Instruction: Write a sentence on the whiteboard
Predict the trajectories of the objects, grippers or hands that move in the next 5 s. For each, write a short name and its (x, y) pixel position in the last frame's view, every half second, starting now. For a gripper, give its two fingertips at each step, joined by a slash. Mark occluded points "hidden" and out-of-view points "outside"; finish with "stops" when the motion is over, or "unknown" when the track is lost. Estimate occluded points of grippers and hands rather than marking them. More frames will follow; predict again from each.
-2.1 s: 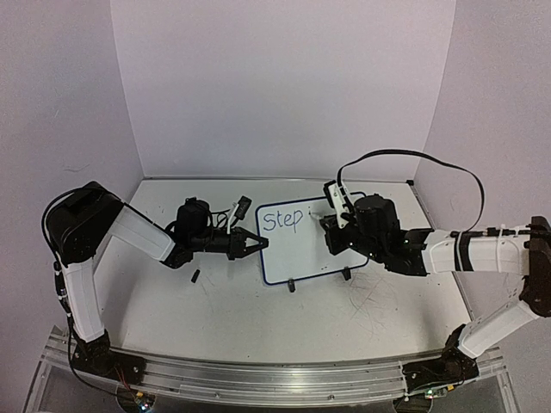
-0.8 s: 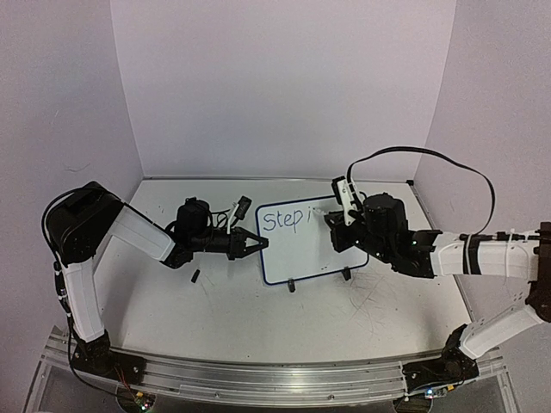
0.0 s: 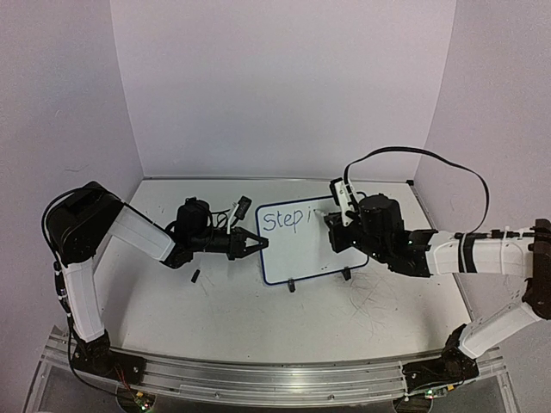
white marker pen: (327, 218) (326, 219) (326, 223) (325, 228) (325, 222) (326, 217) (327, 215) (328, 220) (329, 224) (334, 220) (340, 209)
robot's right gripper: (326, 219)/(329, 218) (326, 220)/(328, 219) (325, 223)/(328, 222) (324, 229)/(327, 228) (325, 226)/(328, 225) (326, 217)/(329, 216) (327, 216)/(330, 215) (328, 221)/(331, 220) (329, 227)/(332, 226) (330, 229)/(333, 228) (340, 212)/(342, 211)

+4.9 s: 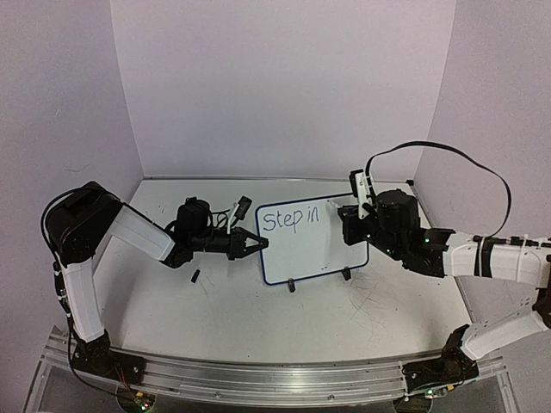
white marker pen: (341, 209) (338, 210) (335, 210) (332, 212) (333, 219) (334, 226) (342, 224) (331, 221) (330, 219) (335, 215) (338, 219)
robot's right gripper: (340, 211)/(342, 211) (336, 214)/(339, 213) (332, 212)/(335, 211) (332, 212)/(335, 211) (331, 218)/(334, 218) (333, 229)/(335, 228) (340, 223)/(343, 222) (329, 223)/(332, 222) (329, 220)/(332, 219) (335, 216)/(338, 215) (337, 220)/(339, 219)

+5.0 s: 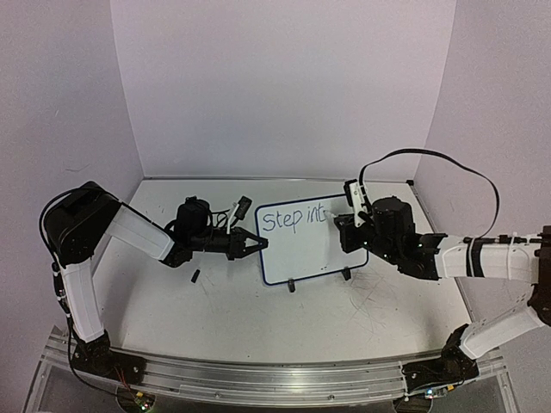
robot's right gripper: (337, 220)/(339, 219) (340, 219)/(343, 219) (341, 218)/(344, 217) (340, 219)/(343, 218) (338, 222)/(341, 221) (339, 227)/(341, 226) (343, 226)/(346, 225) (346, 222)/(349, 221) (344, 221)/(347, 220) (341, 218)/(344, 217) (348, 214)/(351, 213)

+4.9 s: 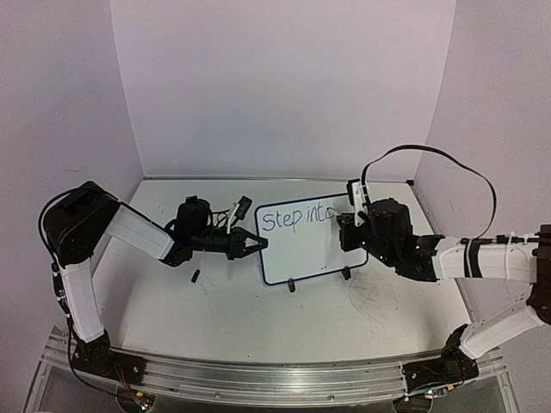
white marker pen: (340, 217) (370, 192) (362, 196) (355, 202) (328, 220) (299, 241) (295, 244) (296, 244) (296, 245) (291, 247) (290, 248)
robot's right gripper: (340, 218)/(342, 217) (370, 194)/(373, 193) (360, 200)/(363, 199) (355, 201)/(358, 200) (340, 217)/(343, 216) (291, 248)/(293, 246) (293, 247)/(295, 244) (295, 247)/(297, 245) (296, 248)/(298, 246) (291, 248)/(294, 246) (289, 250)/(291, 248)

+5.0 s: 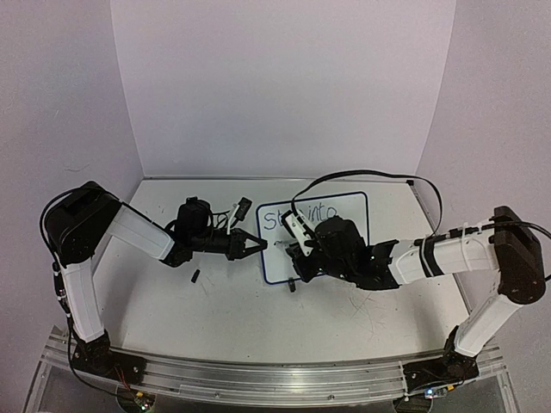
white marker pen: (290, 248) (290, 249) (293, 251) (296, 252) (297, 254) (296, 256) (292, 260) (292, 256) (299, 248) (298, 252) (298, 253)
robot's right gripper: (289, 250)/(291, 248) (290, 252)/(292, 250) (292, 253)/(295, 251) (296, 253)/(298, 251) (297, 256)/(300, 254) (296, 258)/(299, 256) (291, 261)/(294, 259) (294, 257)/(297, 255) (297, 251)/(300, 249) (296, 255)/(298, 253) (296, 255)/(298, 253)

